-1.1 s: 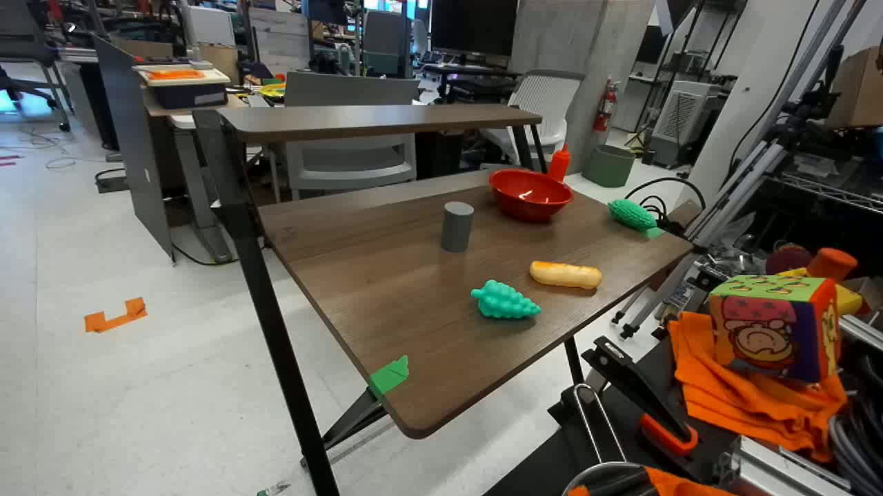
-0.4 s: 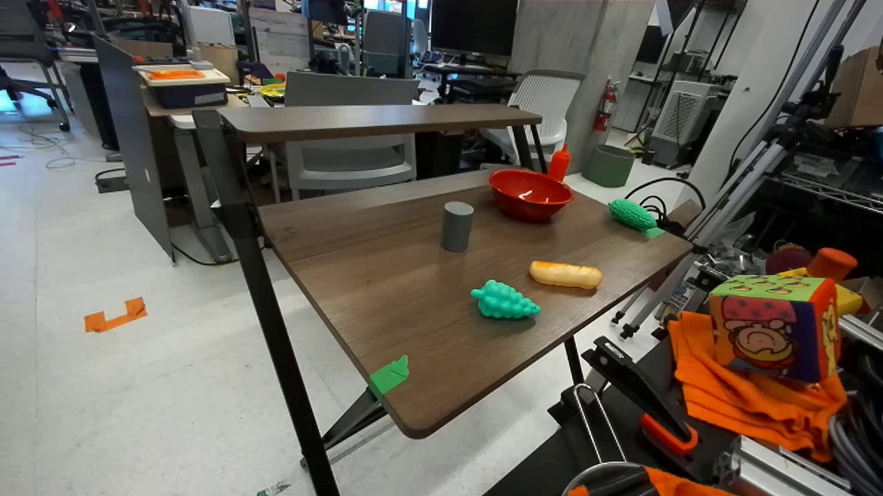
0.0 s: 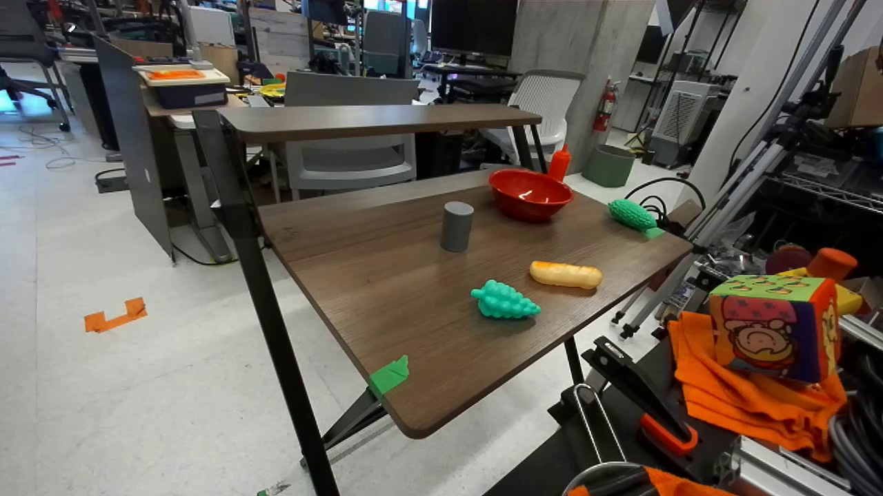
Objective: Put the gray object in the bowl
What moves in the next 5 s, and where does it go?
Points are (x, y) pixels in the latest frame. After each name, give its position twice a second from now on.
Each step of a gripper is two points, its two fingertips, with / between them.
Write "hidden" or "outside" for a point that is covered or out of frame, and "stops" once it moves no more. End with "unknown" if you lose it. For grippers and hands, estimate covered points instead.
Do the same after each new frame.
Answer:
gray cylinder: (457, 226) (457, 226) (457, 226) (457, 226) (457, 226) (457, 226) (457, 226) (455, 226) (467, 193) (512, 166) (561, 139)
gripper: outside outside outside (588, 31)/(528, 26) (529, 114)/(477, 127) (502, 172)/(455, 192) (491, 212)/(447, 236) (472, 219)/(443, 235) (477, 201)/(456, 212) (539, 121)/(519, 125) (571, 141)/(552, 144)

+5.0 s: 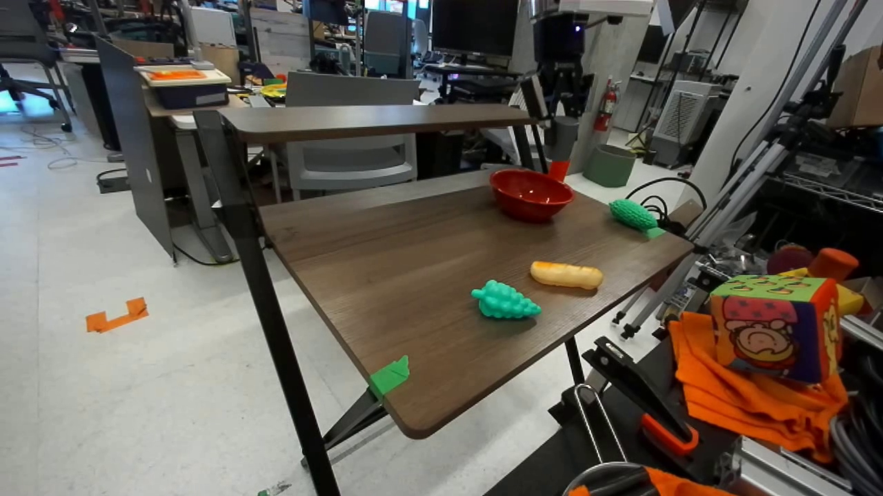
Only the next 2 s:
gray cylinder: (561, 139) (553, 174) (542, 185) (535, 190) (530, 194)
gripper: (571, 141)/(552, 144) (563, 178)/(546, 183) (551, 187)/(534, 195) (545, 176)/(520, 187) (545, 147)/(508, 158)

